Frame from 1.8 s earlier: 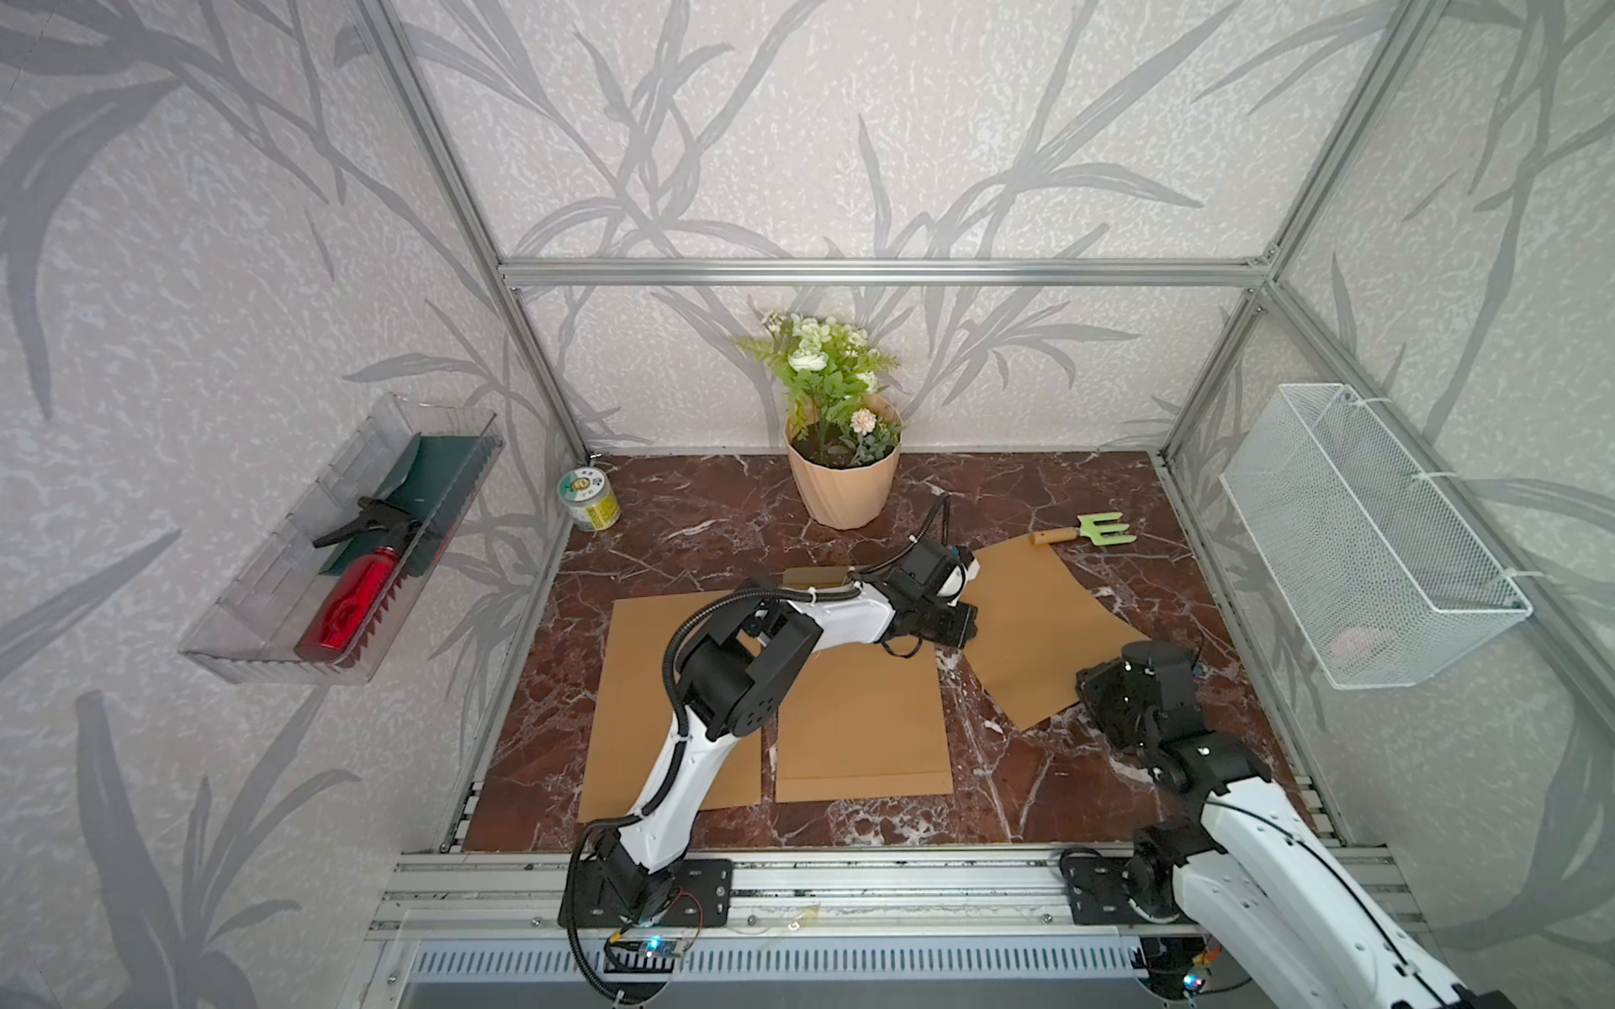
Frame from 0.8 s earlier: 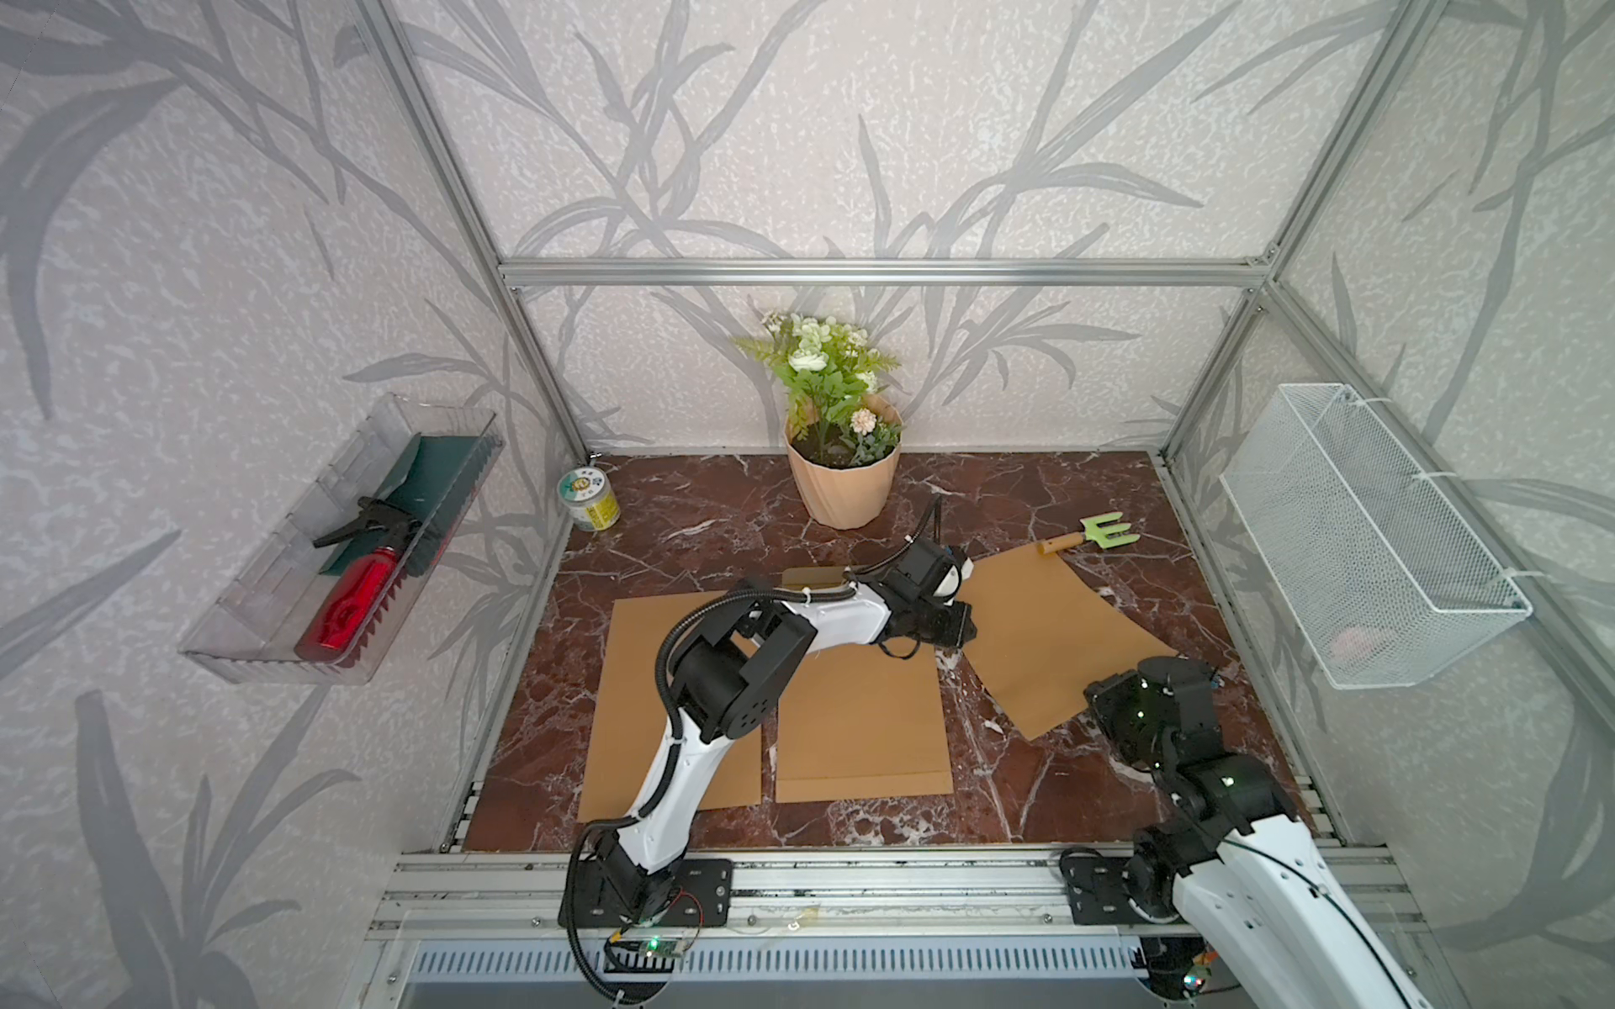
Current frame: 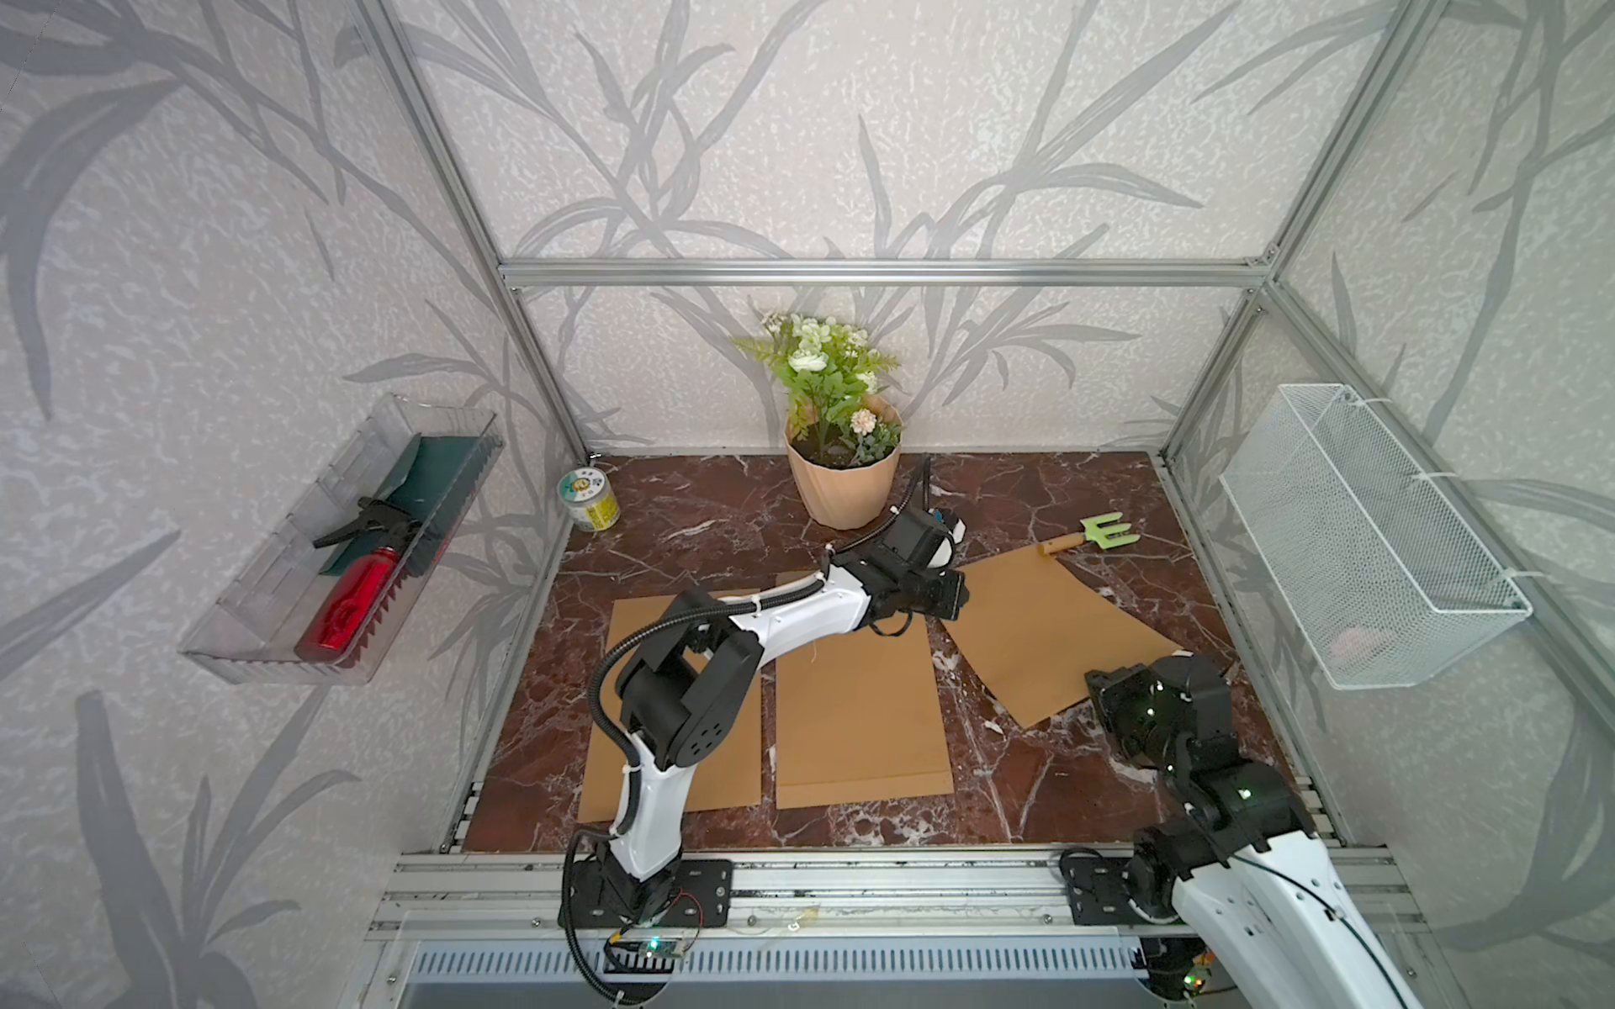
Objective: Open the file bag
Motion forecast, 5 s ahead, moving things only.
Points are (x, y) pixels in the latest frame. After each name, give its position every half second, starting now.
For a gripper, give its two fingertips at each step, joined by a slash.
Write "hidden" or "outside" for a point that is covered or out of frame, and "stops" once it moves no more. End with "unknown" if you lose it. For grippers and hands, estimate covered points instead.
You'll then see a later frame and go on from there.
brown paper file bag: (1050, 636) (1059, 636) (1068, 624) (1086, 603) (1078, 565) (1025, 531) (995, 515) (981, 510) (959, 512) (944, 512) (939, 514)
robot's left gripper: (959, 595)/(967, 597) (958, 586)/(967, 588) (958, 583)/(967, 585) (964, 556)/(975, 558) (952, 516)/(971, 517) (947, 440)/(970, 439) (928, 444)/(954, 438) (902, 423)/(932, 407) (898, 407)/(927, 388) (871, 396)/(900, 376) (810, 415)/(842, 388)
robot's right gripper: (1088, 676)/(1088, 677) (1094, 668)/(1094, 669) (1116, 649)/(1117, 650) (1119, 612)/(1120, 613) (1113, 572)/(1114, 573) (1050, 552)/(1051, 552) (1041, 540)/(1043, 539) (1039, 550)/(1041, 549) (1017, 550)/(1018, 549) stops

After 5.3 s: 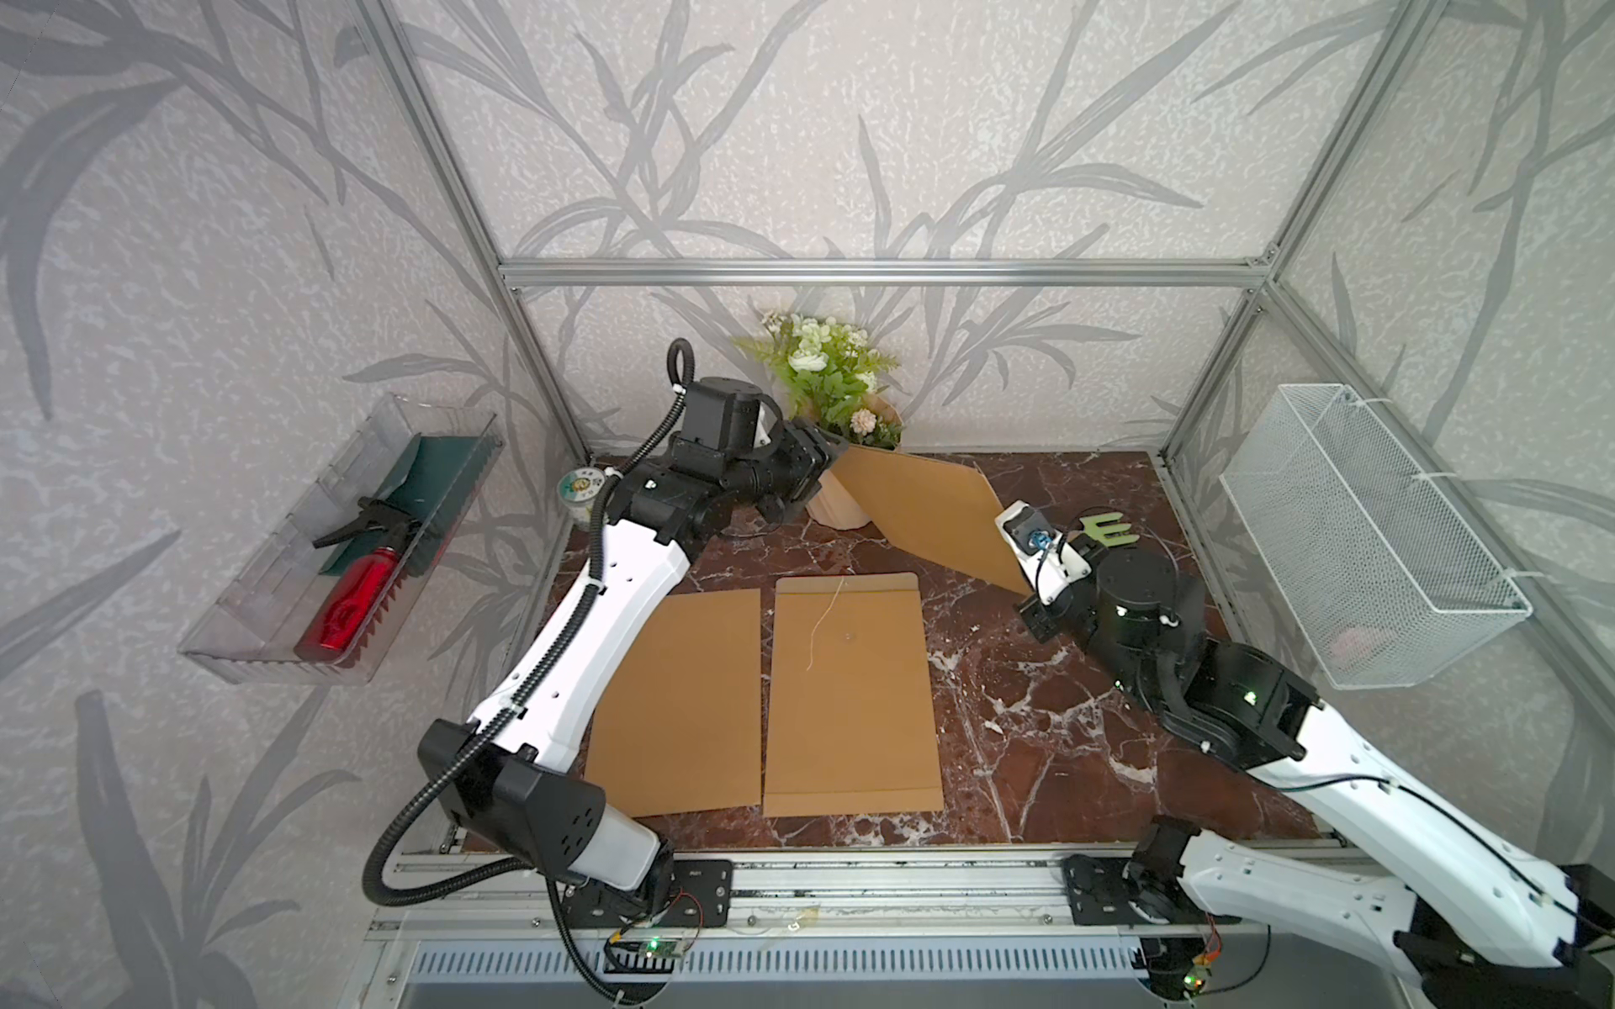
brown paper file bag: (936, 515) (926, 517) (923, 515) (919, 512) (916, 510) (913, 497) (915, 479) (921, 472) (939, 450) (954, 488) (940, 511)
robot's left gripper: (818, 479)/(843, 443) (837, 450)/(851, 409) (824, 447)/(837, 405) (817, 469)/(830, 427) (835, 471)/(845, 431) (845, 450)/(849, 428) (851, 438)/(852, 434) (855, 426)/(855, 424) (884, 372)/(885, 370) (929, 423)/(930, 423) (911, 486)/(911, 487)
robot's right gripper: (1012, 540)/(1013, 539) (1001, 543)/(1002, 542) (1002, 542)/(1003, 541) (1003, 539)/(1004, 538) (996, 538)/(997, 537) (989, 534)/(991, 533) (989, 529)/(990, 528) (990, 549)/(1016, 527) (989, 606)/(1025, 570) (1026, 524)/(1068, 504) (1042, 512)/(1074, 506)

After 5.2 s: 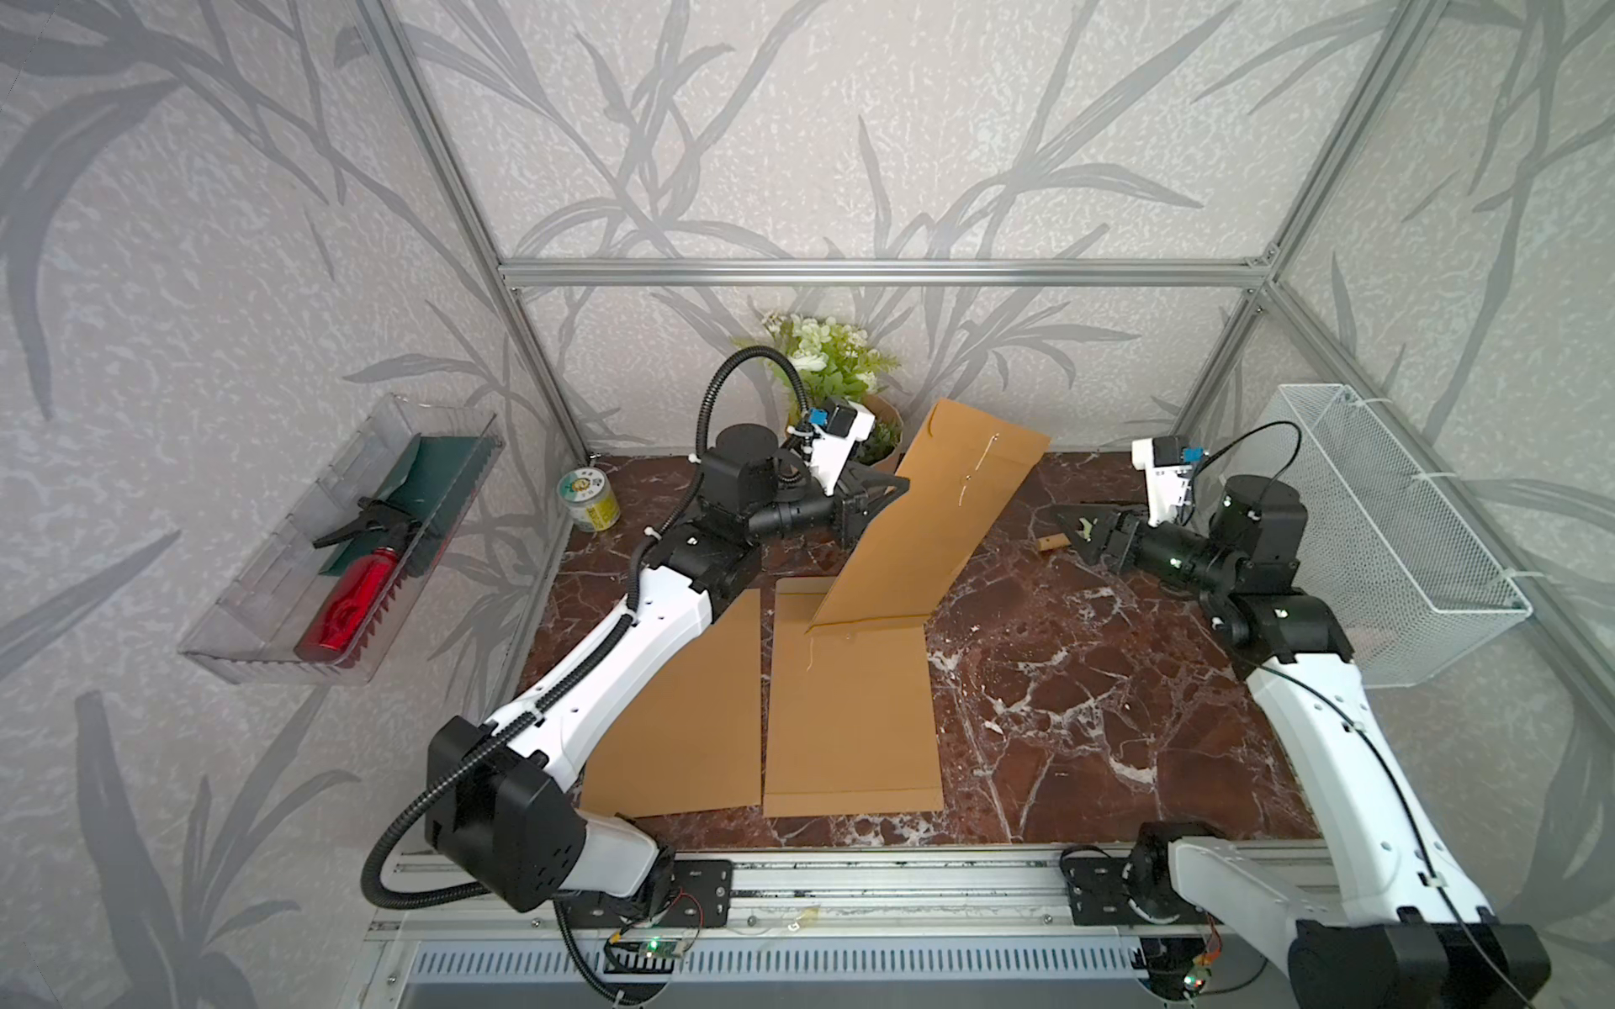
brown paper file bag: (931, 517) (949, 494) (968, 490) (969, 496) (971, 492) (969, 497) (969, 504) (958, 497) (937, 489) (923, 484) (926, 476)
robot's left gripper: (907, 484)/(908, 485) (901, 466)/(902, 467) (902, 461)/(903, 462) (902, 468)/(903, 469) (895, 459)/(896, 461) (891, 439)/(901, 455) (903, 425)/(913, 440) (910, 431)/(911, 433) (876, 427)/(877, 428) (895, 451)/(896, 452) (912, 467)/(912, 468)
robot's right gripper: (1050, 510)/(1076, 507) (1039, 501)/(1062, 493) (1040, 485)/(1060, 476) (1045, 472)/(1054, 457) (1048, 467)/(1049, 461) (1049, 470)/(1049, 470) (1049, 477)/(1049, 477) (1044, 476)/(1044, 472) (1048, 503)/(1061, 488) (954, 517)/(961, 500) (948, 497)/(953, 480)

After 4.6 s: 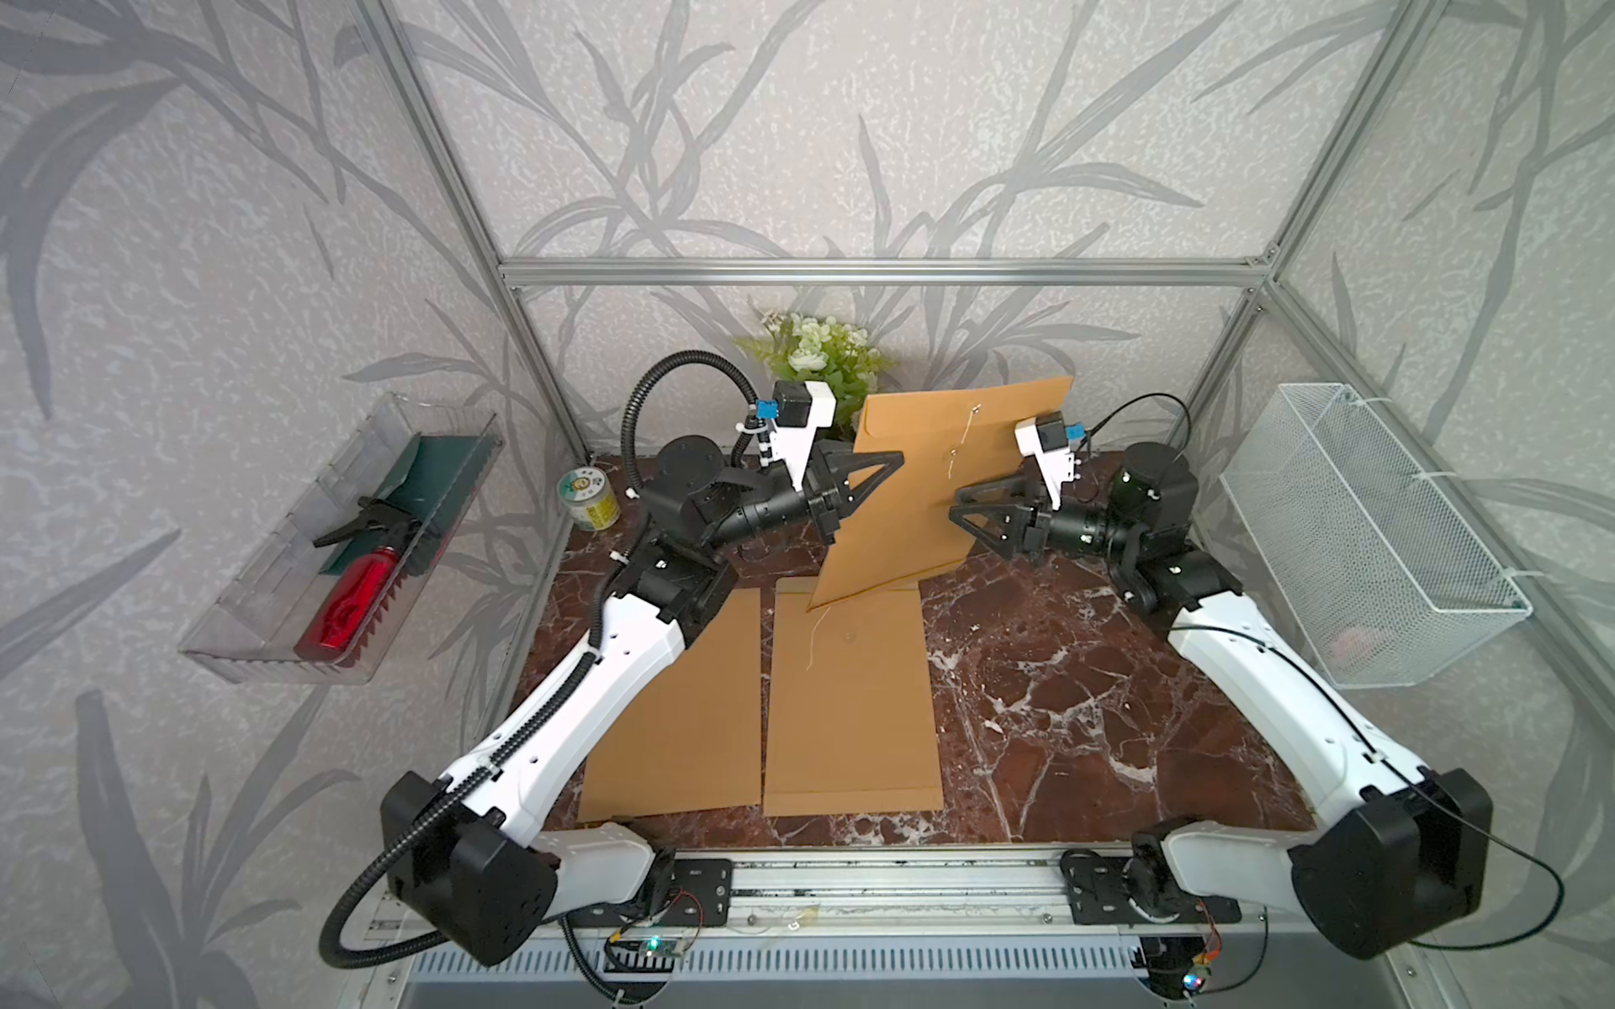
robot's left gripper: (900, 457)/(901, 458) (912, 467)/(913, 468) stops
robot's right gripper: (951, 512)/(957, 495) (948, 495)/(953, 477) (952, 490)/(954, 469) (953, 486)/(955, 468) (956, 480)/(957, 462) (957, 476)/(957, 462) (952, 467)/(954, 455) (945, 464)/(950, 454) (944, 460)/(948, 453) (948, 455)/(949, 454) (963, 449)/(964, 449)

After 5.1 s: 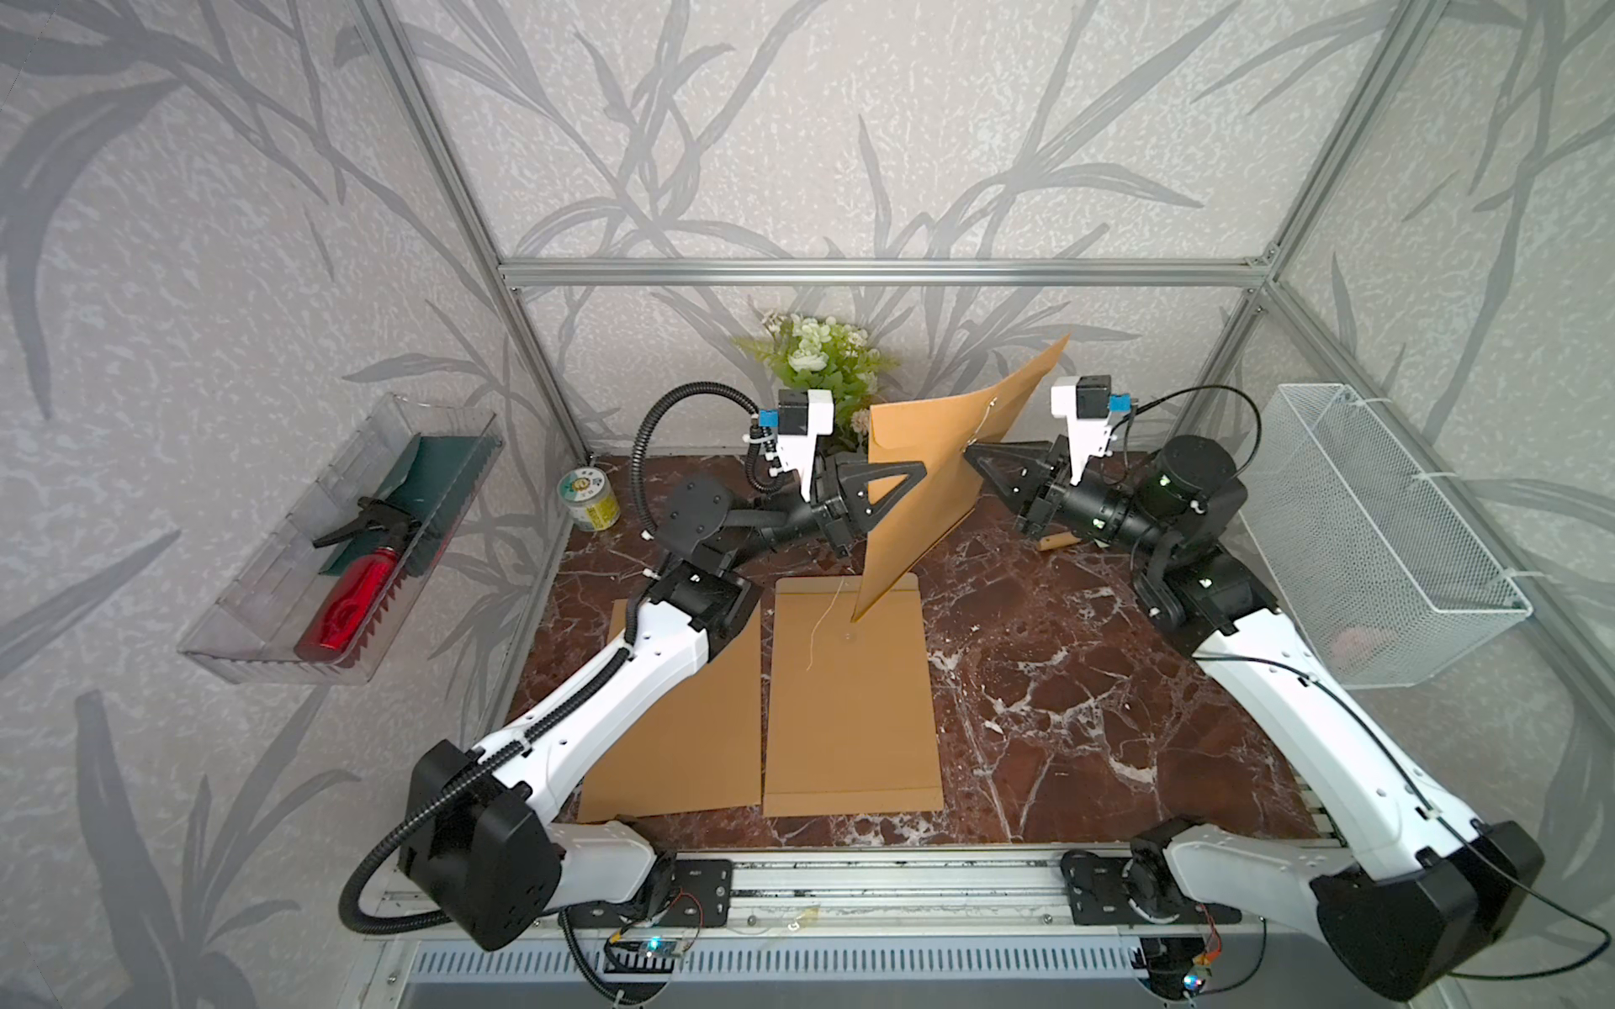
brown paper file bag: (936, 474) (939, 487) (939, 491) (953, 508) (965, 525) stops
robot's right gripper: (966, 450)/(967, 449) (976, 453)/(977, 452) (985, 444)/(986, 444) (995, 437)/(996, 436) (995, 443)/(995, 442) (979, 442)/(979, 441) (952, 442)/(952, 441) (997, 458)/(1013, 440) (984, 472)/(1007, 450) (968, 473)/(993, 449) (973, 462)/(990, 446)

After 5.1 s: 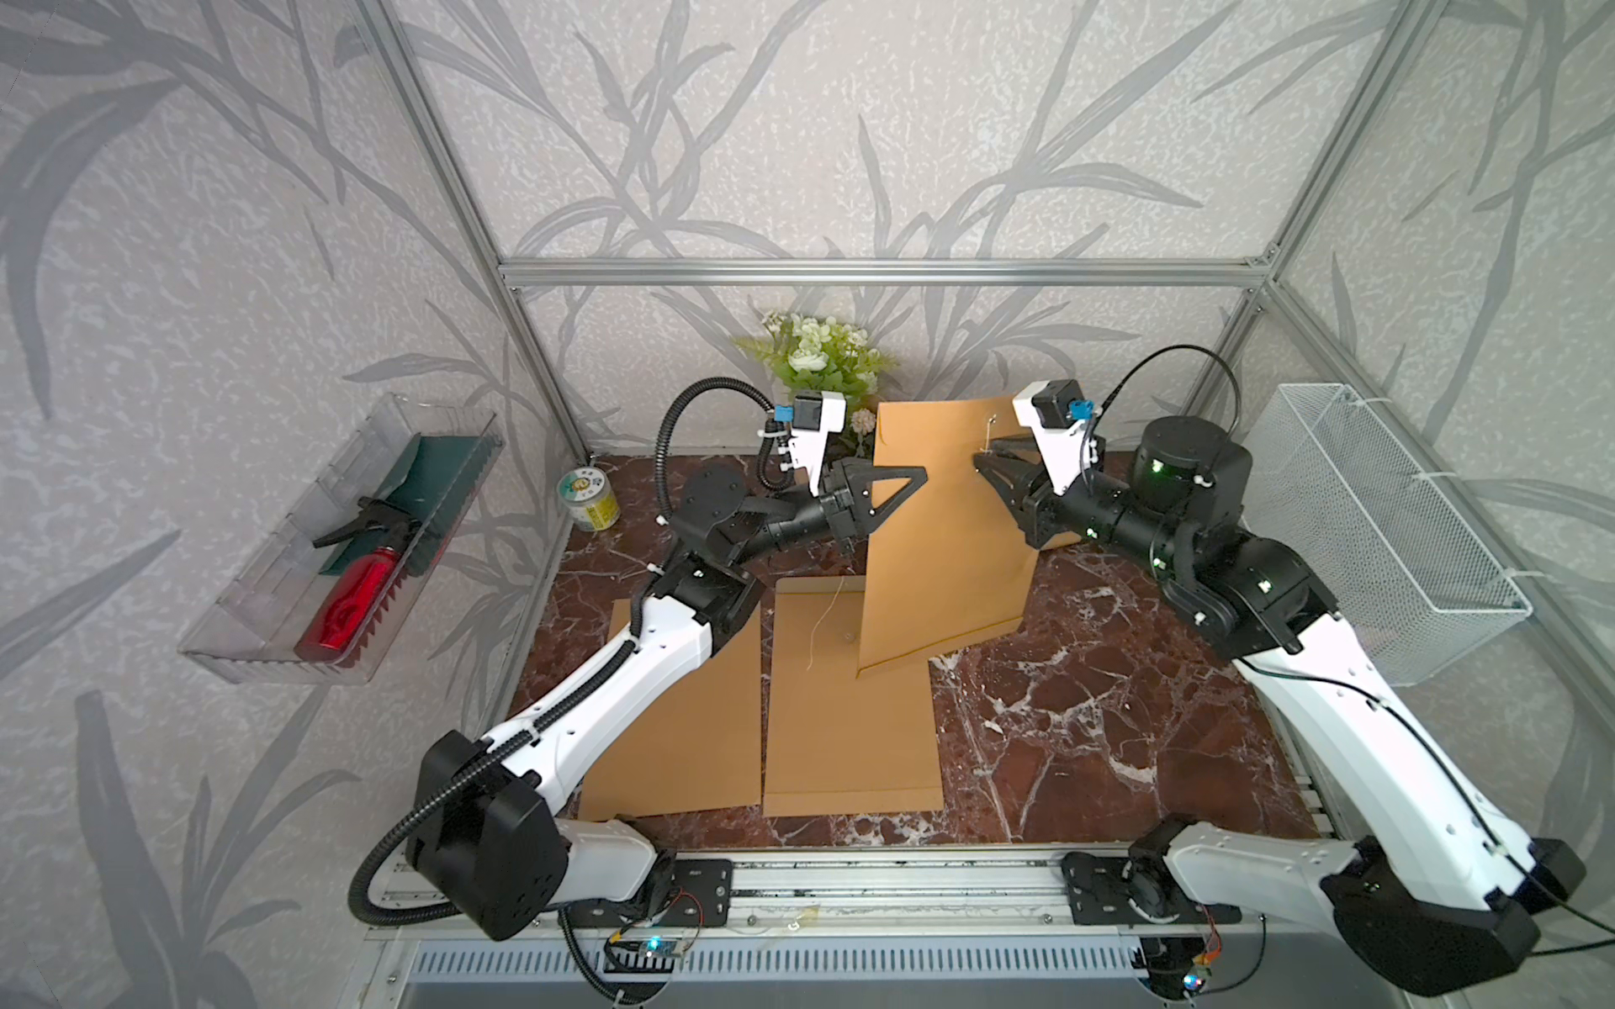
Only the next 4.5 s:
brown paper file bag: (956, 530) (956, 530) (960, 529) (966, 527) (964, 524) (966, 520) (964, 513) (959, 504) stops
robot's left gripper: (924, 474)/(924, 474) (924, 474)/(924, 474) (923, 472)/(924, 473) (923, 471)/(923, 472) (922, 470)/(923, 471) (922, 466)/(922, 467) (921, 461)/(921, 462) (909, 449)/(909, 449) stops
robot's right gripper: (974, 460)/(988, 447) (977, 457)/(985, 449) (979, 455)/(985, 450) (988, 453)/(993, 448) (984, 451)/(985, 450) (962, 446)/(963, 445) (940, 461)/(941, 460) (942, 495)/(943, 494) (969, 496)/(970, 495) (996, 486)/(997, 485)

